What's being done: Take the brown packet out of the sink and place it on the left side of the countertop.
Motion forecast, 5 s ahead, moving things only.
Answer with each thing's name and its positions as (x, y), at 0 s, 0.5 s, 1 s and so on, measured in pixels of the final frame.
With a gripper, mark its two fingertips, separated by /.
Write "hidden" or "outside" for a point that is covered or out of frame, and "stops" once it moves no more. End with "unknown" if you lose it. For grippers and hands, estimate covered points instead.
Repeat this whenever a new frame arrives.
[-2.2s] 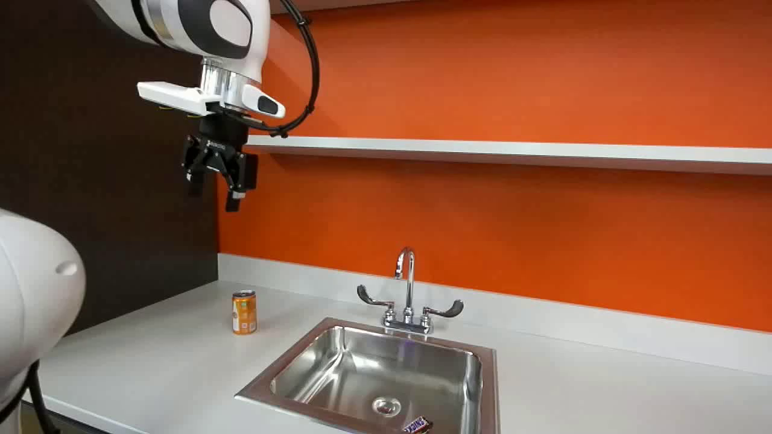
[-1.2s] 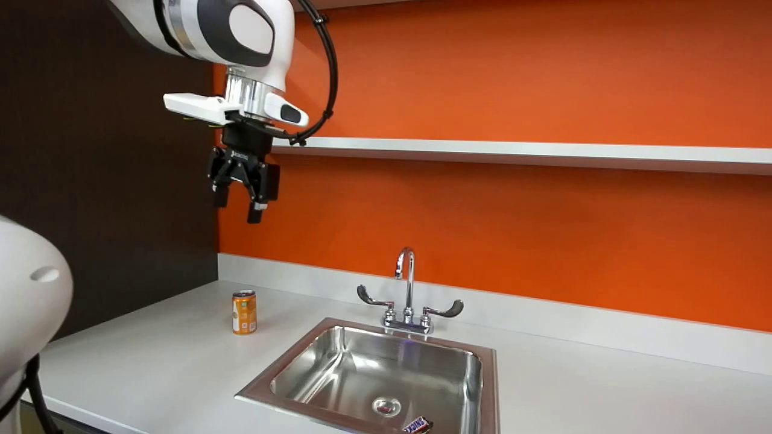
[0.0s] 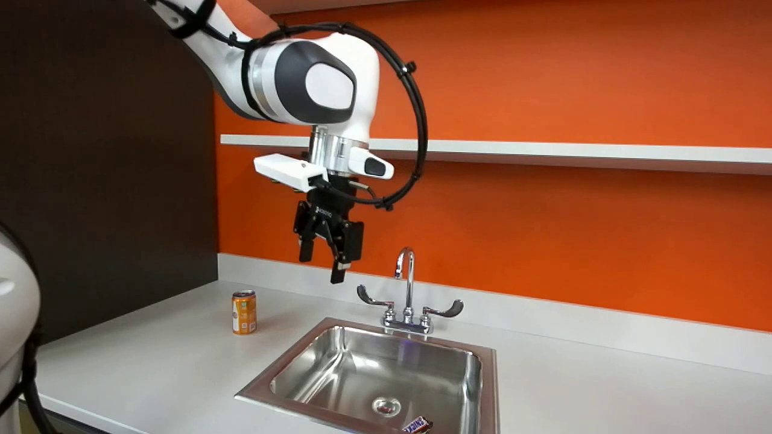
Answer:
gripper: (338, 281)/(306, 263) (372, 315)/(339, 294) (400, 340)/(367, 320) (414, 358)/(382, 338) (415, 373)/(384, 353) (418, 390)/(386, 371) (421, 405)/(389, 384) (421, 406)/(389, 385) (420, 409)/(388, 389) (425, 418)/(393, 398) (429, 426)/(397, 406)

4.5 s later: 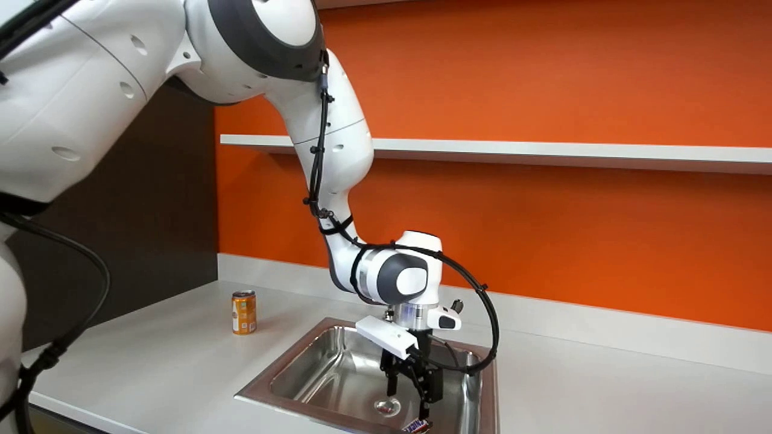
brown Snickers candy packet: (415, 428) (415, 428) (415, 428) (415, 428) (415, 428) (415, 428) (415, 428) (416, 429) (418, 431) (417, 422) (412, 398)
gripper: (424, 418)/(392, 397) (429, 425)/(397, 405) (427, 433)/(395, 414) outside/(394, 420) outside/(394, 422) outside/(394, 424) outside/(396, 427) outside outside (418, 427)/(412, 423) (417, 399)/(410, 396)

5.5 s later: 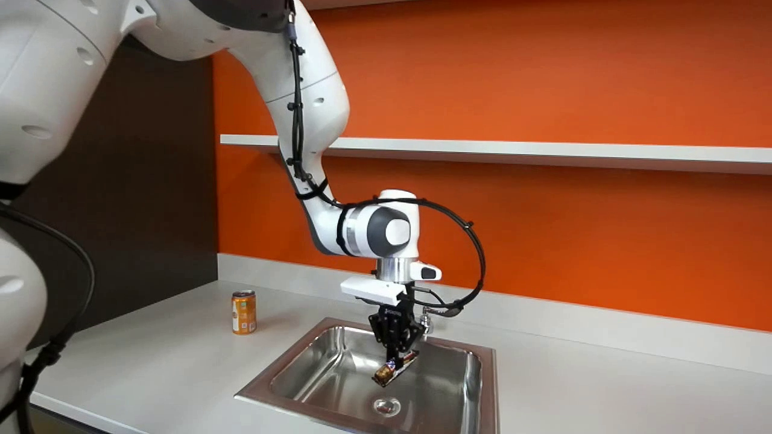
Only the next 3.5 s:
brown Snickers candy packet: (396, 368) (357, 348) (312, 339) (286, 341) (259, 343) (257, 351) stops
gripper: (400, 370)/(393, 367) (362, 348)/(355, 347) (318, 339)/(310, 340) (285, 337)/(277, 339) (263, 343)/(255, 345) (264, 345)/(248, 350) (283, 333)/(245, 344) (303, 330)/(264, 332)

